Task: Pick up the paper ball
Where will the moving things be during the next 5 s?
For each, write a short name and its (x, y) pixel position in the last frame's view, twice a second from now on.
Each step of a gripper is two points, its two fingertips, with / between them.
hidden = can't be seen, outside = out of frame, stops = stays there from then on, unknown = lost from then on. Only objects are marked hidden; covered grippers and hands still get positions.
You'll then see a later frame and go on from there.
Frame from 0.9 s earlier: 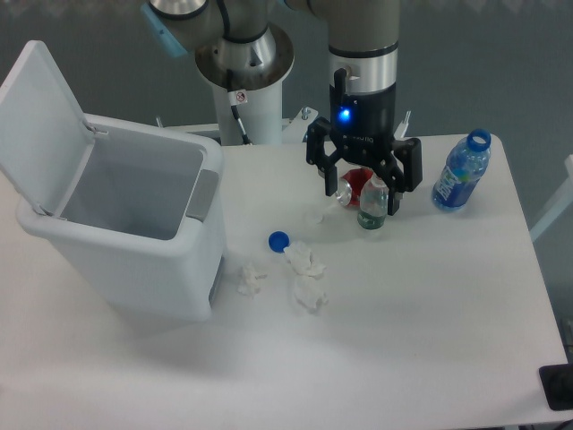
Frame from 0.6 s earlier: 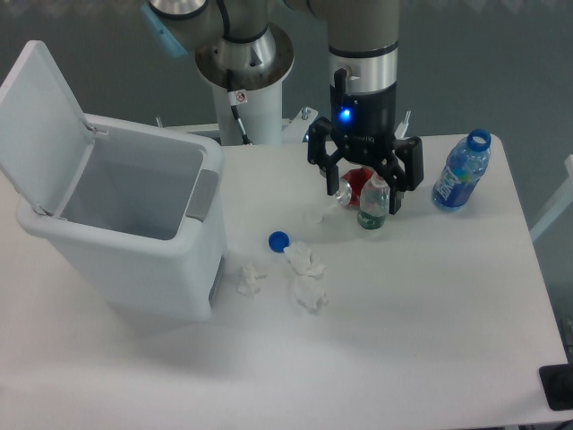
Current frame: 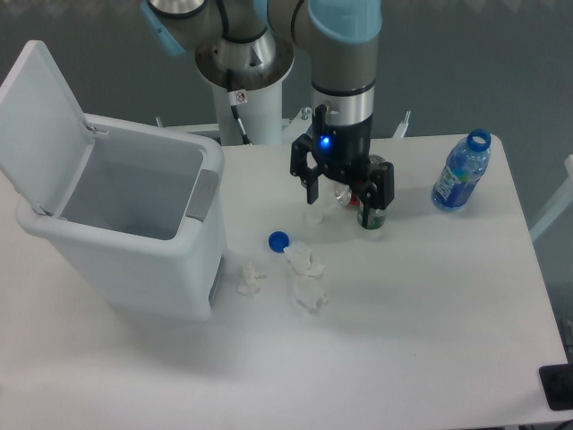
white crumpled paper ball: (310, 294) (310, 294) (310, 294) (310, 294) (310, 294) (310, 294) (310, 294) (310, 294) (311, 295) (315, 296) (328, 291)
gripper: (363, 224)/(313, 203) (344, 236)/(299, 213) (329, 264)/(287, 239) (339, 277)/(298, 253) (349, 298)/(307, 274) (344, 311)/(303, 287) (337, 310)/(299, 286) (333, 309)/(300, 289) (323, 303)/(312, 296) (319, 301)/(319, 301) (331, 300)/(331, 300)

